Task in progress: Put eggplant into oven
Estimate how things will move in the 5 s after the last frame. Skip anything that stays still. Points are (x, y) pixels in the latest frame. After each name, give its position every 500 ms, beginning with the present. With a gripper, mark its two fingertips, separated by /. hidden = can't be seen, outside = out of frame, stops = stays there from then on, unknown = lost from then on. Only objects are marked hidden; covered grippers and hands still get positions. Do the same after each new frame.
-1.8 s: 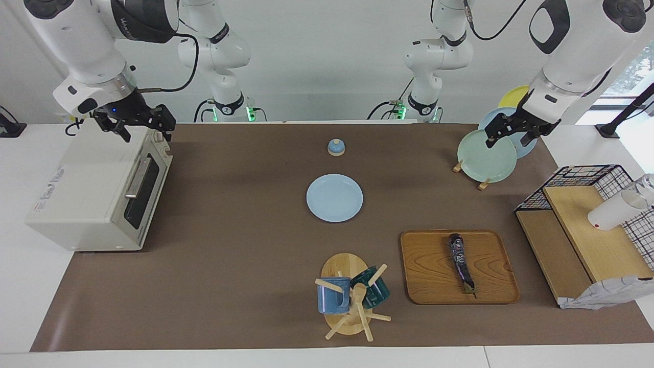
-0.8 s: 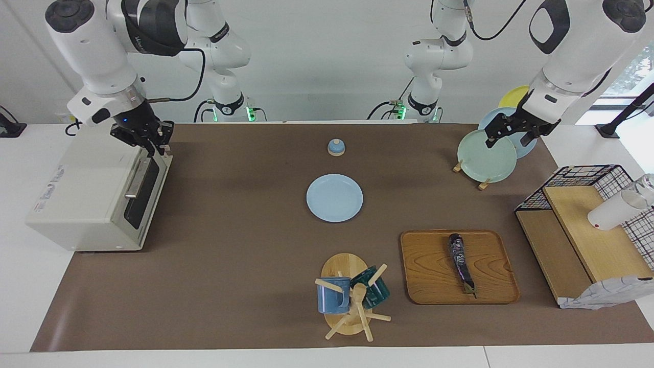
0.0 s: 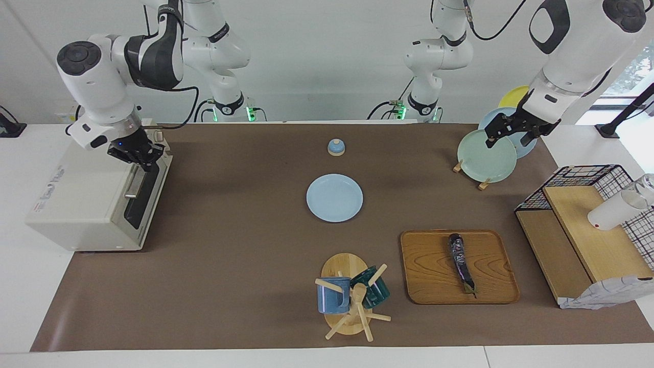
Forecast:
toaster oven door: (143, 193) (143, 193) (144, 193) (159, 192) (173, 201) (178, 206) stops
dark purple eggplant: (461, 263) (461, 263) (461, 263) (461, 263) (461, 263) (461, 263) (461, 263) (461, 263) (461, 263) (461, 262) (459, 240)
robot's left gripper: (491, 145)/(523, 143) (491, 145)/(523, 143) (491, 145)/(523, 143) (491, 145)/(523, 143) (491, 158)/(523, 156) (478, 206)/(508, 204) (455, 237)/(484, 236) (442, 248)/(470, 248) (445, 248)/(466, 250) (450, 249)/(463, 251) (451, 231)/(463, 233)
robot's right gripper: (147, 169)/(147, 169) (139, 172)/(140, 172) (144, 173)/(144, 173) (173, 180)/(173, 180) (200, 196)/(201, 196) (210, 206)/(210, 206) (236, 203)/(236, 203) (261, 193)/(261, 193) (259, 192)/(267, 194) stops

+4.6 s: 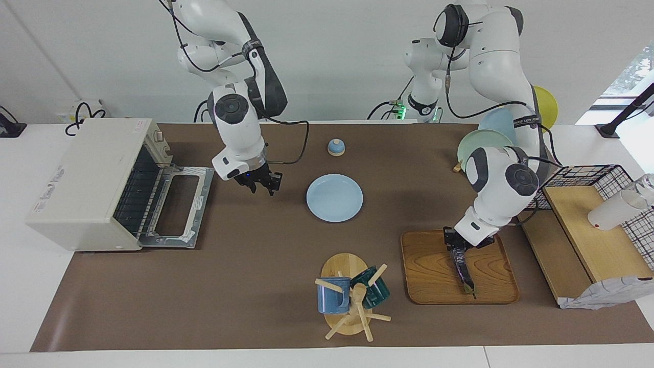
dark purple eggplant: (461, 262) (458, 235) (387, 210) (343, 196) stops
robot's left gripper: (451, 249)/(463, 251) (449, 222)/(462, 224) (377, 191)/(390, 192) (332, 182)/(344, 184) (329, 184)/(341, 185) (350, 183)/(378, 186) (415, 195)/(444, 198) (464, 186)/(495, 188) (486, 156)/(519, 157) (484, 146)/(517, 146) (488, 136)/(521, 136)
robot's right gripper: (255, 191)/(271, 194) (254, 191)/(272, 194) (254, 191)/(272, 194) (254, 191)/(272, 194) (254, 191)/(272, 194) (254, 191)/(272, 194) (292, 181)/(308, 181) (370, 168)/(386, 167) (365, 181)/(378, 180) (356, 190)/(368, 188) (355, 190)/(366, 189)

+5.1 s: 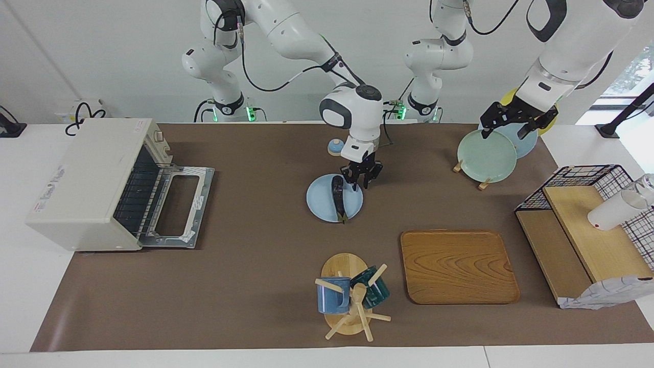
dark purple eggplant: (339, 197) (337, 195) (334, 194) (315, 196) (250, 196) (191, 193) (153, 197) (137, 199) (139, 199) (147, 197) (148, 196)
light blue plate: (334, 197) (333, 195) (332, 195) (312, 196) (249, 195) (194, 190) (158, 192) (140, 192) (141, 192) stops
robot's right gripper: (355, 190)/(365, 189) (356, 192)/(363, 191) (359, 192)/(360, 192) (343, 189)/(343, 189) (278, 194)/(279, 194) (226, 192)/(226, 192) (192, 194)/(193, 194) (164, 190)/(165, 190) (170, 190)/(175, 190) (174, 190)/(187, 190) (231, 200)/(231, 200)

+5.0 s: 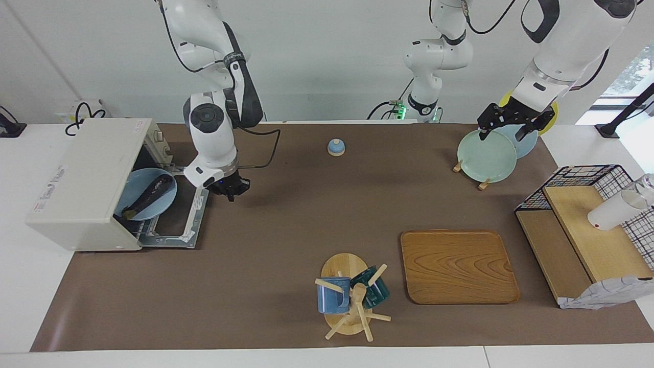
toaster oven door: (178, 206) (178, 206) (178, 206) (177, 205) (167, 198) (152, 193) (144, 193) stops
light blue plate: (145, 194) (145, 194) (145, 194) (144, 194) (135, 192) (127, 192) stops
robot's right gripper: (231, 200)/(231, 200) (218, 207)/(218, 207) (212, 207)/(212, 207) (208, 208)/(208, 208) (192, 194)/(192, 194) (149, 177)/(149, 177) (142, 164)/(143, 164) (138, 135)/(143, 135) (131, 135)/(161, 133) (137, 137)/(175, 135) (137, 137)/(176, 135)

